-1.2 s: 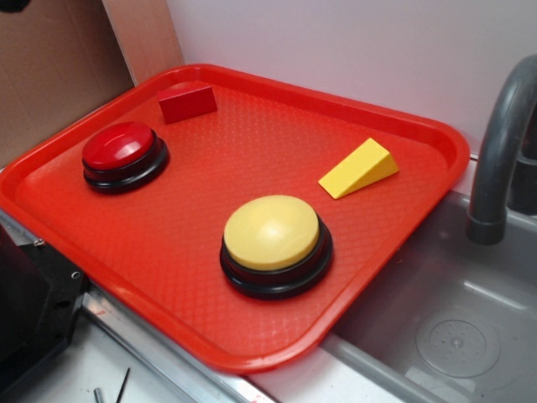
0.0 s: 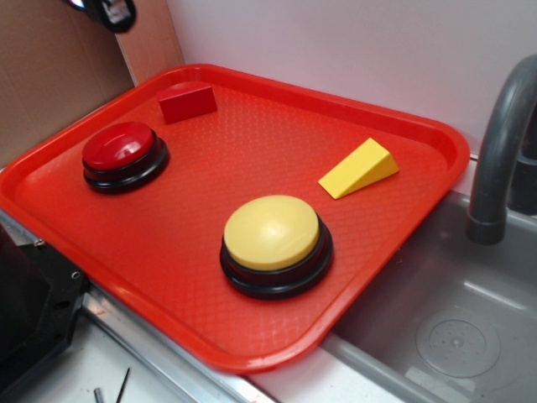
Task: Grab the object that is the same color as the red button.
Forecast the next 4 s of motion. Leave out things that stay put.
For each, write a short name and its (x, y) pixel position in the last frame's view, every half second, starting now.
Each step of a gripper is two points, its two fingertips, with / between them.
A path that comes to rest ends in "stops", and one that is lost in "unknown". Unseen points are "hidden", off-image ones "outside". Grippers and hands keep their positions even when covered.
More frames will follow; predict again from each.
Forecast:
red block: (187, 102) (187, 102) (187, 102) (187, 102) (187, 100) (185, 99) (177, 97) (182, 81) (184, 39)
robot's right gripper: (86, 10)/(120, 26) (152, 43)/(173, 67) (150, 63)/(172, 85) (152, 83)/(177, 106) (161, 96)/(185, 118) (166, 104)/(182, 119) (164, 106)/(178, 120) (168, 81)/(185, 96) (168, 41)/(189, 55)

